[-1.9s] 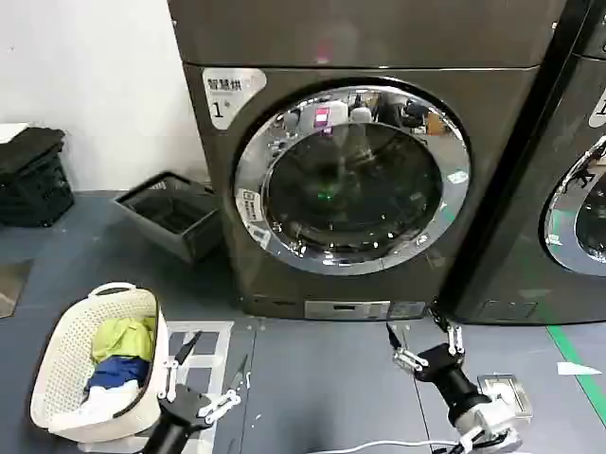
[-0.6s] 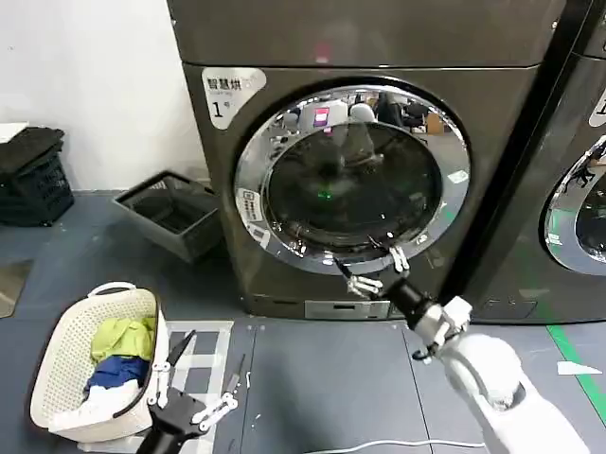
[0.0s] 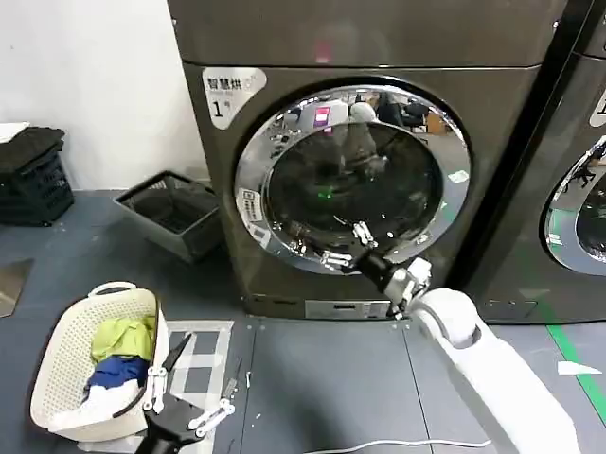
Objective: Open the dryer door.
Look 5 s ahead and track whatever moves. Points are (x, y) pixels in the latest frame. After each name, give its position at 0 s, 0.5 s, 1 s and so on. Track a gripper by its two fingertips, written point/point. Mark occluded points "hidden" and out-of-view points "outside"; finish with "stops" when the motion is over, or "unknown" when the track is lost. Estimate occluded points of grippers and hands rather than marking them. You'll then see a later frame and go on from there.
round glass dryer door with chrome rim: (352, 180) (352, 180) (352, 180) (352, 180) (352, 183) (352, 188) (354, 201) (356, 215) (363, 225) (371, 234) (376, 241)
robot's left gripper: (201, 342)/(246, 366) (200, 342)/(246, 366) (198, 343)/(244, 367) (196, 344)/(242, 368) (190, 342)/(236, 366) (183, 339)/(228, 362) (158, 321)/(201, 341) (146, 291)/(187, 317) (172, 269)/(204, 300) (188, 238)/(214, 271) (240, 238)/(258, 275)
robot's right gripper: (307, 241)/(332, 219) (284, 229)/(308, 207) (264, 222)/(288, 200) (248, 221)/(271, 199) (240, 236)/(259, 210) (254, 258)/(268, 224) (275, 297)/(279, 255) (308, 343)/(301, 292) (349, 397)/(334, 335) (382, 387)/(382, 326) (468, 317)/(508, 289)

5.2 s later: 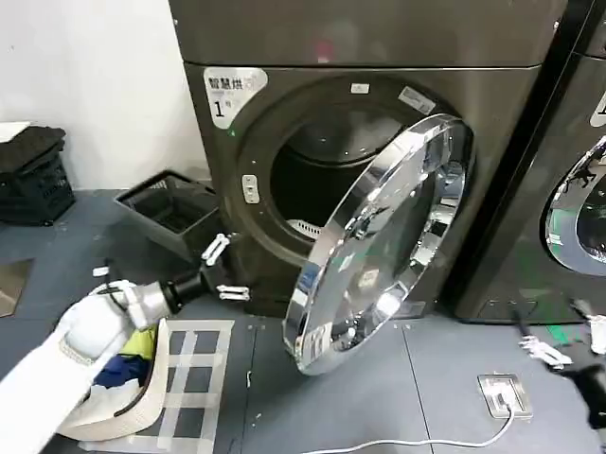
round glass dryer door with chrome rim: (378, 243) (380, 246) (391, 253) (434, 274) (499, 290) (535, 283) (550, 262) (565, 241) (567, 235) stops
robot's left gripper: (261, 244)/(275, 282) (309, 258)/(319, 299) (346, 266)/(353, 308) (396, 271)/(400, 314) (443, 268)/(445, 312) (486, 264)/(486, 309) (505, 252)/(509, 295) (504, 246)/(514, 288) (491, 255)/(507, 302) (391, 264)/(413, 307) (253, 282)/(279, 311)
robot's right gripper: (544, 316)/(598, 308) outside outside outside outside outside outside outside outside outside outside

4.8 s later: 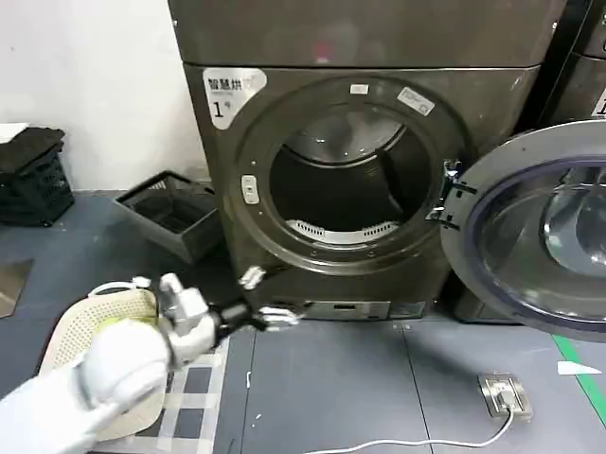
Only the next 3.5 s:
robot's left gripper: (311, 271)/(336, 305) (191, 289)/(217, 316) (151, 270)/(148, 302) (106, 337)/(74, 353) (96, 364)/(60, 376) (108, 376)/(72, 389) (106, 375)/(70, 388) (97, 376)/(60, 389)

